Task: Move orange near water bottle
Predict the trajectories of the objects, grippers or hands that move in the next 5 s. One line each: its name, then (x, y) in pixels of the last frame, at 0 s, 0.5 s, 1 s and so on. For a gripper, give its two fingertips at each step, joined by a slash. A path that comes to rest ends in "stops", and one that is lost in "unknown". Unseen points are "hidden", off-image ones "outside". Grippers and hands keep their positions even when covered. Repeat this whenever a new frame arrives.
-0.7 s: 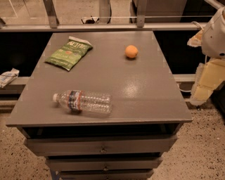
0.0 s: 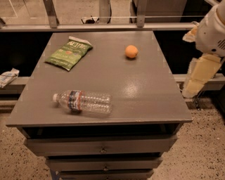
orange: (131, 52) (131, 52) (131, 52) (131, 52) (131, 52) (132, 51) (133, 51) (137, 53) (142, 55) (144, 63) (136, 79)
robot gripper: (187, 95)/(184, 38) (167, 76)/(171, 29) (152, 67)/(161, 28) (139, 63)/(152, 32) (127, 58)/(143, 36) (127, 56)/(138, 40) (126, 53)/(133, 44) (132, 57)/(137, 46) (138, 60)/(141, 48) (139, 68)/(141, 55) (133, 84)/(133, 70)

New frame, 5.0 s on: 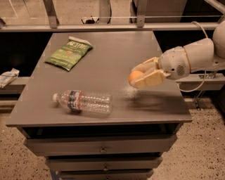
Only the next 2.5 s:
orange: (136, 79) (131, 87) (129, 94) (128, 98) (127, 102) (127, 102)
robot gripper: (133, 84)/(133, 70) (128, 94)/(127, 78) (125, 100)/(124, 84) (127, 107)/(125, 85) (134, 118)/(128, 77) (145, 112)/(140, 74)

